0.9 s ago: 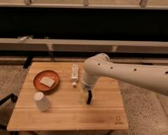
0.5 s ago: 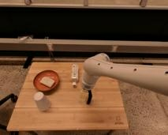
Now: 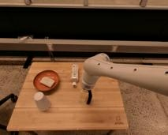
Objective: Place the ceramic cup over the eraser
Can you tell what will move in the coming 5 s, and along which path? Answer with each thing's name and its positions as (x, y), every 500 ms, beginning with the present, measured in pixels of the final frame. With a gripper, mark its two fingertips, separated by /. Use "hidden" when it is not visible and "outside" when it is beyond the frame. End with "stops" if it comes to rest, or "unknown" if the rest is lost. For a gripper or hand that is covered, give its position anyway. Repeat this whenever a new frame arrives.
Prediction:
robot's right gripper: (80, 102)/(81, 84) (80, 102)/(81, 84) (80, 102)/(81, 84) (80, 102)/(81, 84) (78, 102)/(79, 83) (61, 102)/(60, 83) (49, 103)/(45, 85) (45, 106)/(41, 89) (42, 109)/(37, 92) (39, 109)/(34, 92) (42, 105)/(37, 90)

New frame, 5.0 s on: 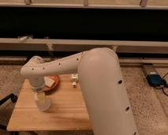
white ceramic cup: (42, 102) (43, 101) (44, 102) (54, 94) (65, 86) (75, 80) (84, 81) (89, 84) (89, 89) (87, 92) (85, 93)
robot's right gripper: (42, 105)/(37, 90) (41, 104)/(39, 95) (42, 100)/(41, 99) (51, 94)/(51, 93) (64, 83)/(63, 82) (76, 77)/(75, 76) (86, 76)/(86, 75) (91, 81)/(91, 80) (90, 87)/(90, 86) (85, 94)/(86, 85) (83, 99)/(84, 81)

